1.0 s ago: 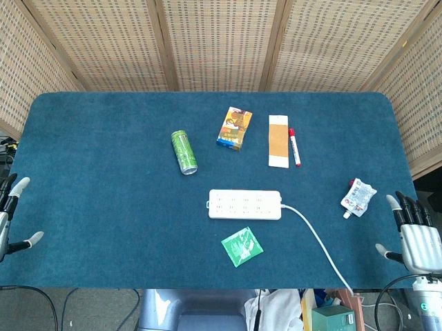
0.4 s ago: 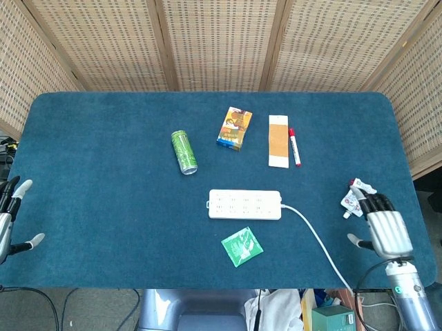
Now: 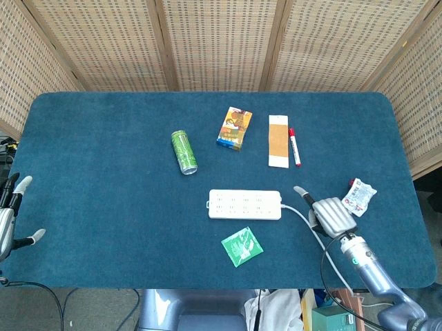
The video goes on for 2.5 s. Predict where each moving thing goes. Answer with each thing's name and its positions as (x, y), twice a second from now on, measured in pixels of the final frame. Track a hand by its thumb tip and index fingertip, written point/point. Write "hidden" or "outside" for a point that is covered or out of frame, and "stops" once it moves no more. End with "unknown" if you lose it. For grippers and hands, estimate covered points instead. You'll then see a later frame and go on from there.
right robot hand: (312, 215)/(296, 188) (290, 213)/(276, 198) (285, 214)/(270, 202) (285, 214)/(271, 203) (283, 214)/(269, 203) (282, 199)/(268, 189)

